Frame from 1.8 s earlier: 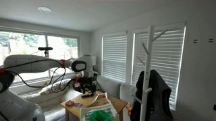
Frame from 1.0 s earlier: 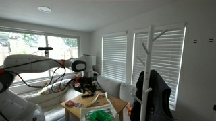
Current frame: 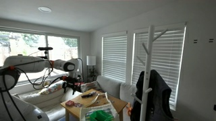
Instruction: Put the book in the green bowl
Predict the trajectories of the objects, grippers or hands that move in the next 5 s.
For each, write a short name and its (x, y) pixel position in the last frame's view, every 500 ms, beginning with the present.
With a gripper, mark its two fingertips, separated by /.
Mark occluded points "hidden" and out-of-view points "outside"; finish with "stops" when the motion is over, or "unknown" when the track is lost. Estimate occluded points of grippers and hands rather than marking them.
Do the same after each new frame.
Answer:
gripper: (73, 95)/(65, 93) (69, 97)/(62, 95) (71, 97)/(63, 96) (74, 100)/(66, 99) (73, 101)/(65, 100) (72, 102)/(65, 100) (72, 102)/(66, 101) stops

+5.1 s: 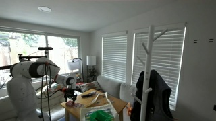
small pink book: (70, 103) (70, 103) (70, 103) (72, 101) (75, 99) (85, 99) (91, 100) (94, 101) (97, 102) (95, 110) (96, 109)
gripper: (73, 103)/(67, 102) (73, 105)/(67, 103) (73, 105)/(67, 104) (74, 103)/(69, 102) (76, 102)/(72, 99) (86, 102)/(84, 99) (90, 103)/(88, 99) (94, 105)/(94, 100) (95, 106)/(97, 100) (90, 116)/(95, 110) (92, 114)/(97, 108)

